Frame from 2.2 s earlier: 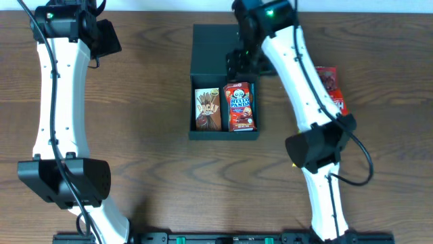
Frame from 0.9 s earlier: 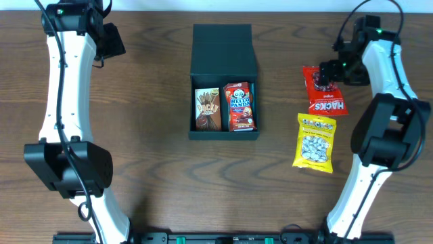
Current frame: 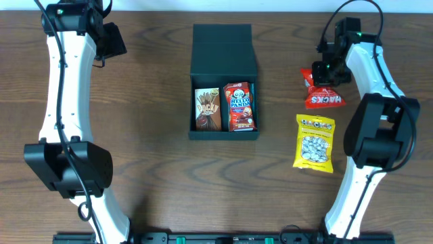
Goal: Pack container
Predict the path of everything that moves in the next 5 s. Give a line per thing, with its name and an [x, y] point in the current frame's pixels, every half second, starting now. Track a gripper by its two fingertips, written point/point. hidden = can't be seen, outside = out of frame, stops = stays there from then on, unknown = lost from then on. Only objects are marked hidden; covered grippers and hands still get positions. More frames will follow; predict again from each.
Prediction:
red Hacks candy bag: [322, 89] [284, 68] [219, 94] [210, 106] stops
robot's right gripper: [318, 85]/[319, 85] [272, 60]/[272, 60] [214, 86]/[214, 86] [210, 98]/[211, 98] [197, 103]/[229, 97] [266, 64]/[297, 59] [318, 112]/[344, 116] [305, 134]/[326, 138] [313, 136]/[313, 136] [310, 121]/[327, 125] [326, 125]/[341, 133]

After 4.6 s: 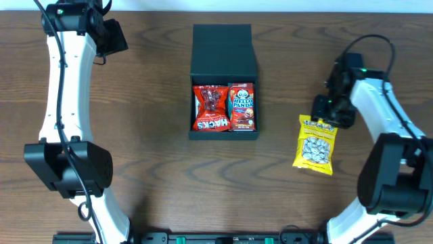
yellow Hacks candy bag: [315, 144] [315, 144] [310, 144] [308, 144] [297, 113] [255, 61] [215, 76] [215, 86] [213, 93] [212, 100] [211, 103]
robot's right gripper: [315, 120]/[333, 125] [322, 129]/[337, 136] [314, 134]/[325, 140] [318, 136]/[318, 136] [313, 99]/[313, 99] [255, 45]/[255, 45] [218, 62]/[218, 62] [222, 83]/[222, 83] [221, 91]/[221, 91] [217, 85]/[223, 97] [212, 77]/[226, 97]

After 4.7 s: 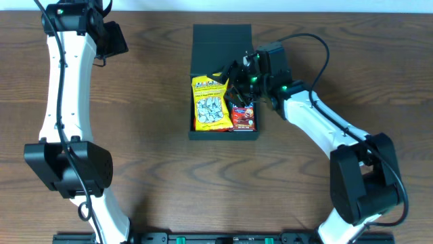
robot's left gripper: [93, 54]/[117, 47] [93, 55]/[117, 48] [93, 56]/[117, 49] [93, 57]/[117, 50] [93, 57]/[117, 50] [93, 56]/[117, 50] [124, 33]/[126, 33] [177, 49]/[177, 49] [186, 56]/[186, 55] [182, 64]/[182, 64] [188, 64]/[189, 63]
robot's right gripper: [208, 75]/[220, 92] [227, 81]/[240, 95] [221, 92]/[221, 92] [213, 110]/[213, 110] [217, 85]/[217, 85] [223, 94]/[223, 94] [248, 50]/[248, 50] [272, 59]/[272, 59] [258, 69]/[258, 69] [254, 70]/[254, 70] [245, 69]/[245, 69]

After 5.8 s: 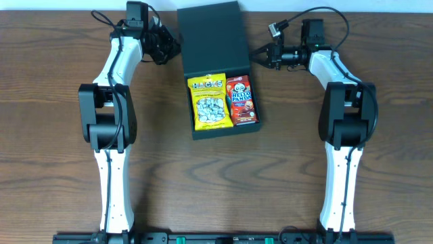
dark green box with hinged lid: [219, 70] [221, 68] [223, 66] [233, 71] [230, 103] [229, 115] stops
red Hello Panda box: [241, 100] [242, 104] [242, 106] [246, 112] hidden hidden hidden hidden hidden hidden hidden
robot's left gripper: [183, 47]/[184, 47] [193, 43]/[194, 42] [198, 53]/[198, 53] [198, 48]/[199, 47] [203, 45]/[204, 45] [189, 37]/[189, 37] [202, 50]/[202, 50] [218, 81]/[218, 81] [224, 102]/[225, 102] [227, 104]/[227, 104] [228, 107]/[228, 107]
robot's right gripper: [248, 55]/[248, 55] [249, 54]/[249, 54] [249, 48]/[249, 48] [244, 46]/[244, 46] [240, 28]/[240, 28] [243, 17]/[243, 17] [276, 43]/[276, 43] [313, 63]/[313, 63] [289, 140]/[289, 140] [264, 164]/[264, 164] [244, 157]/[244, 157]

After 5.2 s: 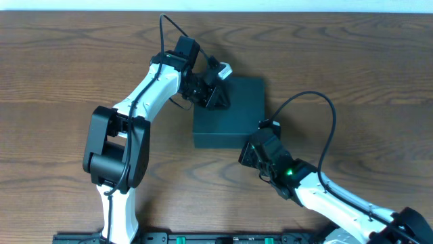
robot's left gripper: [228, 107]/[228, 107] [228, 107]/[228, 107] [226, 107]/[226, 107] [167, 55]/[194, 64] [156, 56]/[189, 64] [138, 74]/[174, 81] [70, 128]/[114, 124] [92, 158]/[129, 152] [101, 161]/[135, 155] stops
robot's right gripper: [246, 147]/[246, 147] [243, 141]/[243, 141] [261, 131]/[261, 131] [282, 114]/[309, 123] [280, 121]/[311, 131] [281, 132]/[313, 142] stops

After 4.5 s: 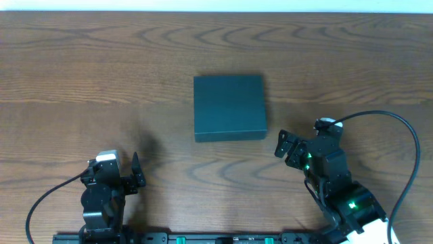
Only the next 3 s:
robot's right gripper: [281, 132]/[313, 142] [281, 132]/[313, 142] [303, 136]/[339, 144] [307, 146]/[343, 152] [310, 144]/[347, 150] stops

